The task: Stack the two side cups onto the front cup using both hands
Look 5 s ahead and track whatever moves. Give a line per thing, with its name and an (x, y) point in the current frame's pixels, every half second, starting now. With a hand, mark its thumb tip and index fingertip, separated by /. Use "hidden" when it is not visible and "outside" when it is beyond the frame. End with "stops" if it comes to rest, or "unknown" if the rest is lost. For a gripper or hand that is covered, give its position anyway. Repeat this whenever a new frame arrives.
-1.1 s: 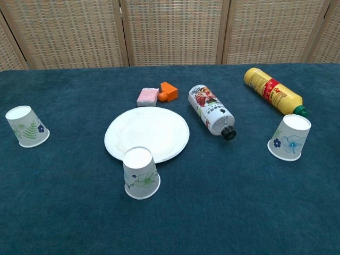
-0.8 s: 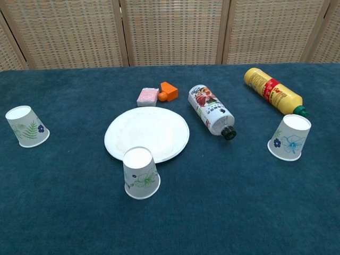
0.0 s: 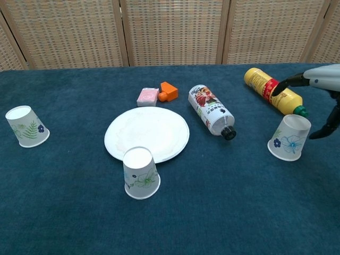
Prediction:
paper cup with blue flower print: (289, 138) (289, 138) (287, 131) (264, 124) (203, 119) (152, 131) (136, 136) (140, 151) (141, 167) stops
right robot hand: (310, 137)/(273, 95) (296, 143)/(267, 112) (294, 133)/(279, 113) (274, 127)/(255, 106) (213, 123)/(188, 99) (159, 134)/(135, 109) (142, 139)/(119, 113) (152, 150)/(111, 109) (166, 146)/(113, 94) (217, 120)/(163, 70) (307, 101)/(260, 46)

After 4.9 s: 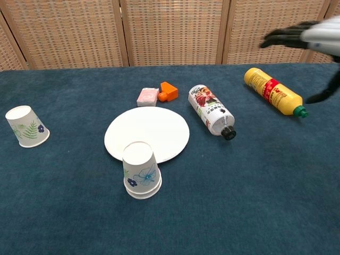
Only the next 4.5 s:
paper cup with green fern print: (28, 126) (28, 126) (28, 126) (27, 124) (24, 116) (75, 96) (114, 114) (131, 135) (133, 142) (140, 163)
left robot hand: outside (3, 130)/(41, 77) (12, 131)/(42, 93) (16, 129)/(35, 104) (13, 120)/(24, 100) (59, 100)/(75, 74) (98, 118)/(121, 93) (116, 140)/(141, 115) (118, 146)/(142, 122) (119, 143)/(170, 92)

